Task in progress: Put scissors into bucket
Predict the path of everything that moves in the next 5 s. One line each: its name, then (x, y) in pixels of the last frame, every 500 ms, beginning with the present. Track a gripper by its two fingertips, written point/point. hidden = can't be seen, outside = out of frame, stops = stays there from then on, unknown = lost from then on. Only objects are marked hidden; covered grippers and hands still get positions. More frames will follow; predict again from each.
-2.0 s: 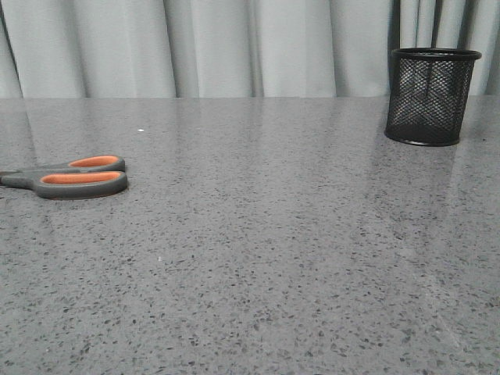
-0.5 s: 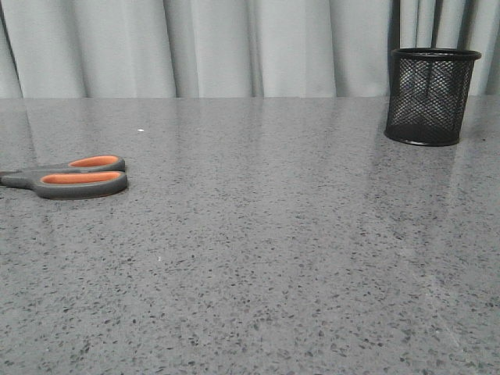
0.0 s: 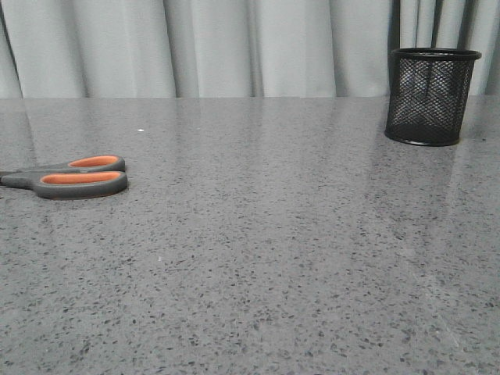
grey and orange scissors: (55, 178) (55, 178) (55, 178) (55, 178) (55, 178) (55, 178) (55, 178) (55, 178) (55, 178) (60, 164) (68, 142)
robot's left gripper: outside outside outside outside outside outside outside outside (0, 151)/outside (13, 167)/outside (13, 173)/outside

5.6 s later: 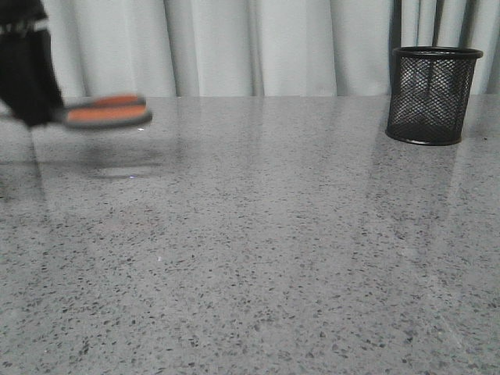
grey and orange scissors: (78, 114) hidden hidden hidden hidden hidden hidden hidden (475, 30) (470, 40) (464, 53)
robot's left gripper: (34, 117)/(25, 125) outside outside outside outside outside outside outside stops

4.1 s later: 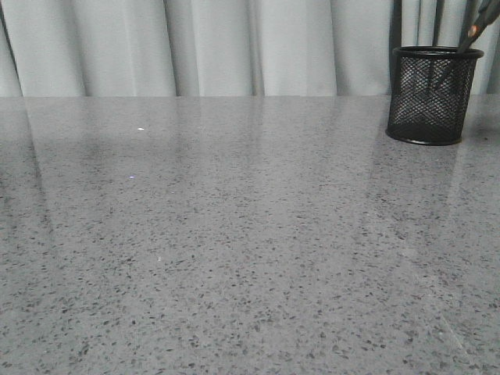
grey and orange scissors: (475, 30) (469, 42) (463, 55) (459, 61) stops

